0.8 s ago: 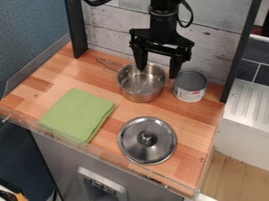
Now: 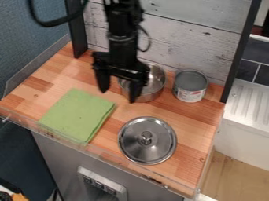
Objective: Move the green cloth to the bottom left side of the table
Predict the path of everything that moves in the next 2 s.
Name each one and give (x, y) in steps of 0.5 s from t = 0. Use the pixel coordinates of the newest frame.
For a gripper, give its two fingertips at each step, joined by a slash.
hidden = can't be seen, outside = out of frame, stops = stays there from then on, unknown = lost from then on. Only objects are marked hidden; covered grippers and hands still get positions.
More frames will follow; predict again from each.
green cloth: (77, 116) (77, 114) (76, 112) (63, 103) (48, 94)
black robot gripper: (103, 93)/(132, 103) (90, 98)/(116, 108) (77, 104)/(100, 113) (59, 98)/(80, 107) (44, 89)/(64, 97)

